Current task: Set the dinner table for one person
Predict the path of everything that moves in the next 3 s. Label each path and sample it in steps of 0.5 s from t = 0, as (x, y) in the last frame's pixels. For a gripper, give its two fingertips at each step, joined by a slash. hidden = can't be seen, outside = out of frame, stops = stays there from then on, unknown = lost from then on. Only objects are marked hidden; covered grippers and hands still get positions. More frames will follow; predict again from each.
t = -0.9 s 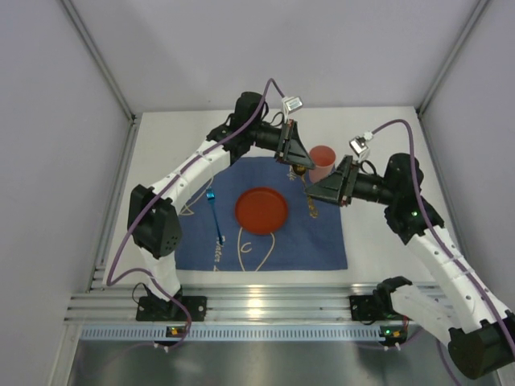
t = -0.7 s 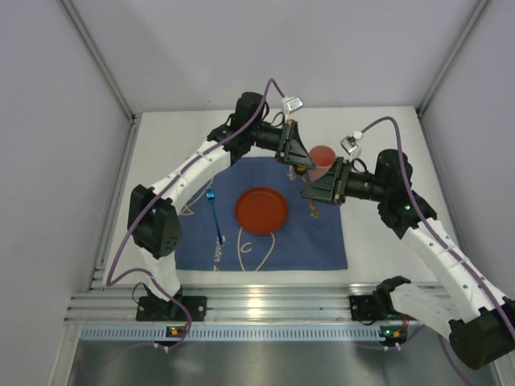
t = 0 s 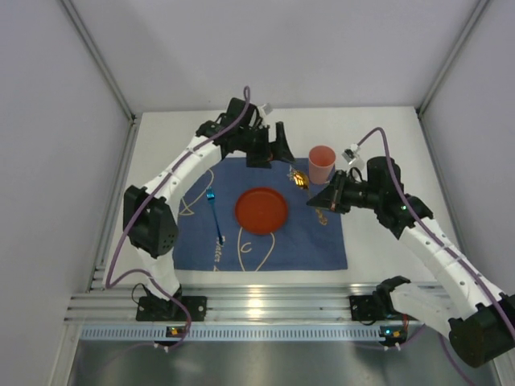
gold spoon: (307, 193) (311, 220) (307, 214) (311, 217) stops
robot's left gripper: (271, 166)/(293, 161) (210, 166)/(238, 159) (209, 168)/(237, 162) (211, 169)/(238, 162) (210, 172)/(237, 164) (196, 188)/(224, 179) (186, 187)/(214, 176)
robot's right gripper: (307, 202)/(307, 202) (308, 227)/(308, 227) (303, 220)/(304, 220) (308, 221)/(317, 225) (315, 217)/(335, 221) (353, 225)/(376, 223) (369, 239)/(395, 237)

